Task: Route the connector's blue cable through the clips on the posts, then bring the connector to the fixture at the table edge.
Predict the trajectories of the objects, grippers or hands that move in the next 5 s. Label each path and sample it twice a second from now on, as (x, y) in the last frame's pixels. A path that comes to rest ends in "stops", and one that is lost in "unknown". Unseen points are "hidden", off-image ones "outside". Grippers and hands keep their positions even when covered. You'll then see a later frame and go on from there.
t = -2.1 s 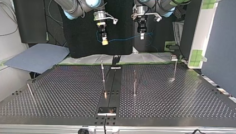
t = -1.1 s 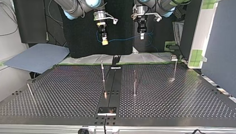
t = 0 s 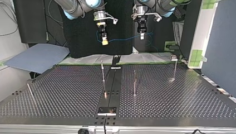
blue cable with connector: (131, 38) (131, 38) (131, 38) (131, 38) (131, 38) (132, 36) (132, 34) (132, 36) (133, 40) (131, 46) (129, 52)
robot's left gripper: (142, 39) (142, 39) (142, 39) (142, 39) (141, 38) (141, 37) (140, 36) (141, 41) (145, 43) (148, 47) (148, 55)
robot's right gripper: (105, 42) (105, 42) (105, 42) (105, 42) (105, 42) (107, 37) (107, 33) (106, 34) (107, 40) (106, 47) (100, 54)

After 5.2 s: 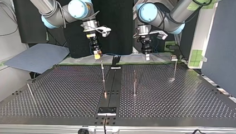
blue cable with connector: (128, 55) (127, 62) (127, 67) (126, 68) (126, 70) (126, 71) (125, 71) (124, 72) (123, 74) (123, 76) (123, 77)
robot's left gripper: (148, 59) (148, 67) (149, 71) (150, 72) (150, 76) (151, 77) (150, 80) (151, 84) (150, 86) (150, 91) (151, 91)
robot's right gripper: (99, 56) (100, 61) (99, 68) (97, 68) (95, 70) (95, 70) (95, 71) (89, 73) (86, 77) (89, 81) (89, 86)

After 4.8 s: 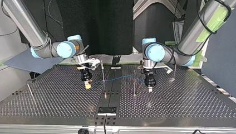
robot's left gripper: (151, 91) (150, 90) (149, 90) (150, 87) (149, 83) (146, 80) (147, 72) (144, 60) (143, 60) (137, 60) (136, 64)

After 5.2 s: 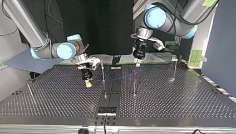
robot's left gripper: (137, 64) (137, 64) (133, 63) (124, 62) (118, 67) (121, 72) (122, 74) (124, 77) (125, 79) (126, 81) (127, 81)

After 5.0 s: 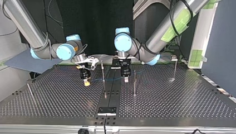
blue cable with connector: (123, 77) (123, 77) (123, 74) (122, 68) (121, 65) (121, 62) (121, 61) (120, 60) (120, 60) stops
robot's left gripper: (127, 81) (126, 81) (126, 78) (124, 69) (122, 66) (122, 63) (123, 61) (122, 61) (122, 61) (121, 62) (118, 61)
robot's right gripper: (88, 82) (88, 82) (88, 77) (88, 73) (88, 68) (90, 63) (91, 60) (89, 58) (86, 60) stops

